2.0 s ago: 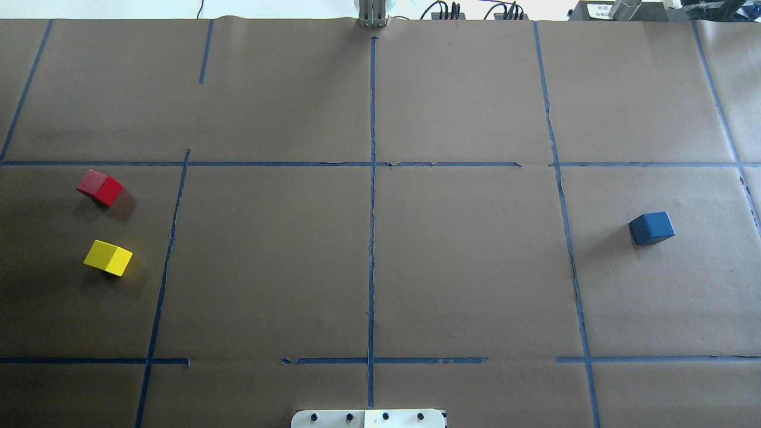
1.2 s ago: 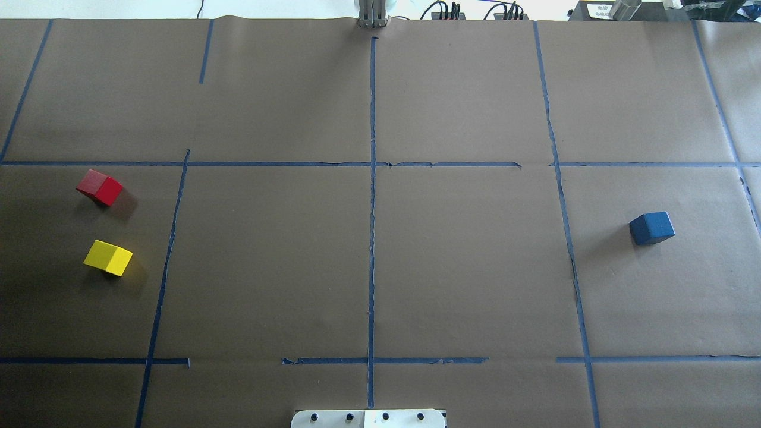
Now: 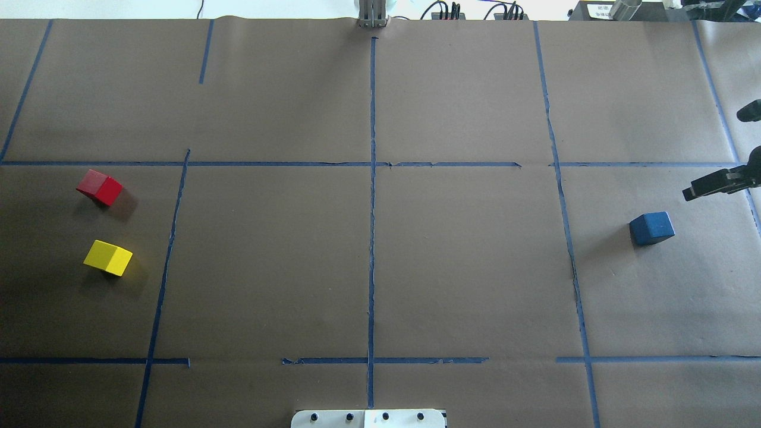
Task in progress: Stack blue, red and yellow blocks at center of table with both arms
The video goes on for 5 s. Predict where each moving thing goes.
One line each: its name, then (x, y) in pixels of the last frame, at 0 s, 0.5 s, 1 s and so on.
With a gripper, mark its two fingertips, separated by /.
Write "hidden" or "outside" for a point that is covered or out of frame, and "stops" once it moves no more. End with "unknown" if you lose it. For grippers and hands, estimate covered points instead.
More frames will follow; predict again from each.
blue block: (652, 228) (652, 228) (652, 228) (652, 228) (633, 222) (604, 212) (575, 202) (474, 206) (369, 210) stops
robot's right gripper: (667, 206)/(706, 199) (655, 216)/(693, 208) (647, 227)/(685, 218) (639, 235)/(677, 225) (637, 236)/(669, 228) (620, 223)/(641, 217) (509, 200)/(532, 198) (398, 192)/(423, 194) (354, 211)/(379, 214) (359, 218)/(384, 220) (352, 208)/(390, 210)

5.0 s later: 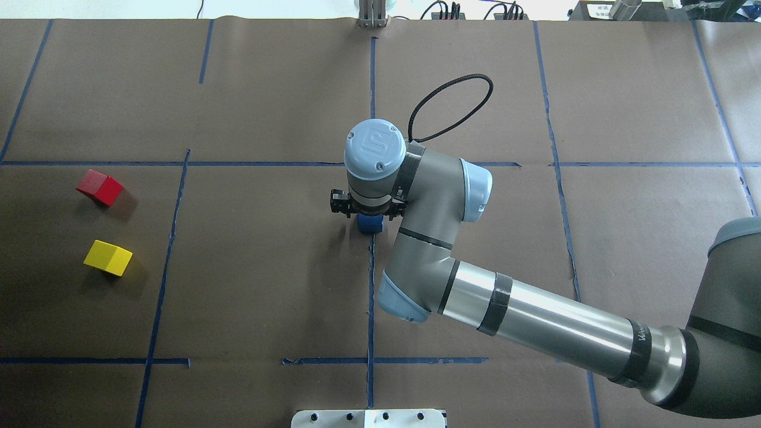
robot's left gripper: outside outside outside outside outside outside (22, 170)/(58, 185) (69, 187)/(104, 201) (82, 184)/(117, 198) (87, 181)/(122, 194) (98, 185)/(118, 193)
robot's right gripper: (351, 206)/(390, 208) (396, 155)/(441, 156) (524, 123)/(568, 119) (682, 148)/(725, 134) outside outside stops

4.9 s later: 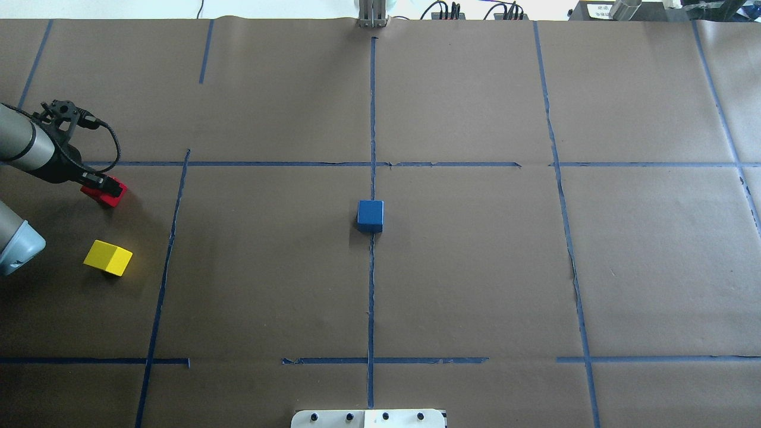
red block: (105, 190) (110, 185) (146, 176) (236, 172) (308, 193) (356, 207) (369, 212) (369, 215) (370, 217) (371, 213) (369, 209)
robot's left gripper: (96, 184)/(119, 193) (104, 180)/(124, 188) (149, 159)/(171, 164) (234, 171)/(259, 173) (322, 198)/(350, 199) (353, 208)/(380, 209) (356, 210)/(382, 211) (356, 216)/(383, 217) (358, 214)/(384, 215) (359, 209)/(385, 210) (356, 205)/(382, 206)

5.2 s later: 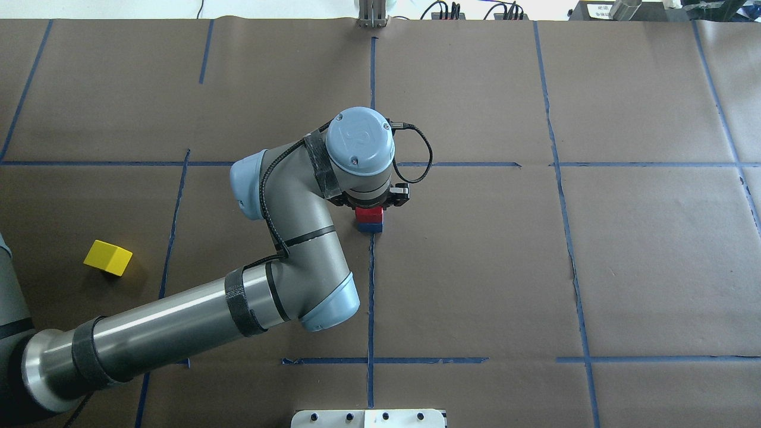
yellow block: (108, 258) (108, 258) (108, 258) (108, 258) (108, 258) (108, 258) (108, 258) (108, 258) (108, 258) (118, 259) (154, 248)
robot's left gripper: (355, 205)/(382, 206) (352, 205)/(386, 206) (339, 182)/(385, 184) (247, 149)/(292, 154) (104, 181)/(147, 193) (61, 213)/(105, 223) (76, 236)/(120, 244) (84, 249)/(127, 258) (94, 255)/(136, 264) (113, 261)/(138, 266) (161, 242)/(188, 248)

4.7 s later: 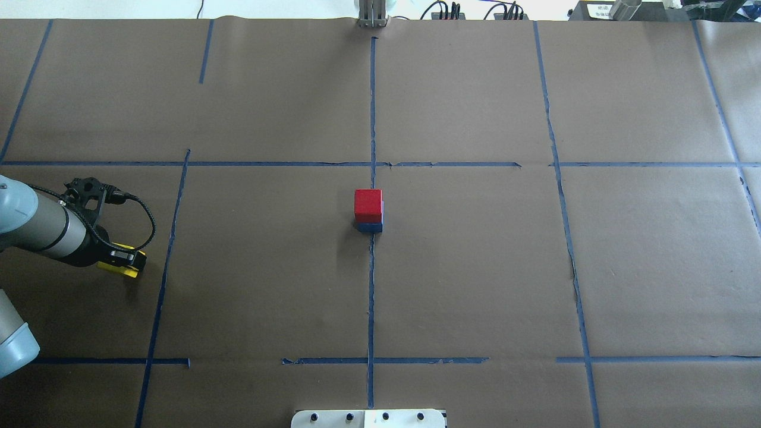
yellow block: (122, 260) (173, 240) (291, 206) (361, 188) (371, 188) stops
robot's left gripper: (122, 259)/(147, 265) (195, 226)/(224, 232) (299, 202)/(330, 204) (359, 192)/(388, 192) (359, 194)/(387, 194) (355, 196)/(383, 196) (354, 197)/(382, 197) (354, 197)/(382, 197) (354, 197)/(381, 197) (350, 197)/(385, 196) (342, 189)/(391, 188)

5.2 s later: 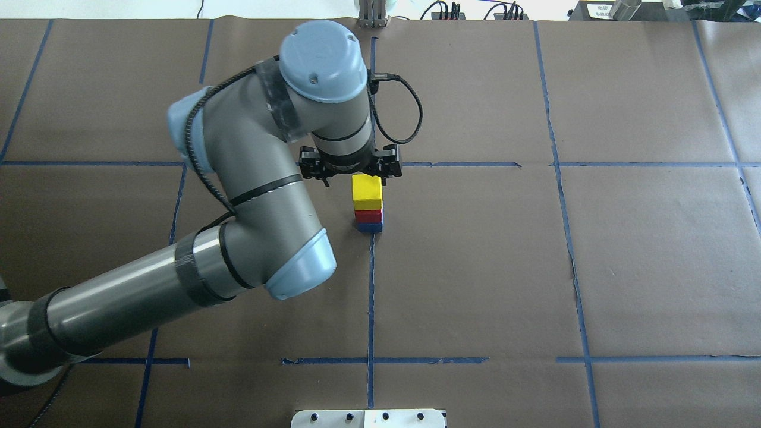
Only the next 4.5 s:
robot's left gripper: (328, 182)/(379, 182) (193, 155)/(243, 164) outside/(45, 154) outside outside outside outside outside stops

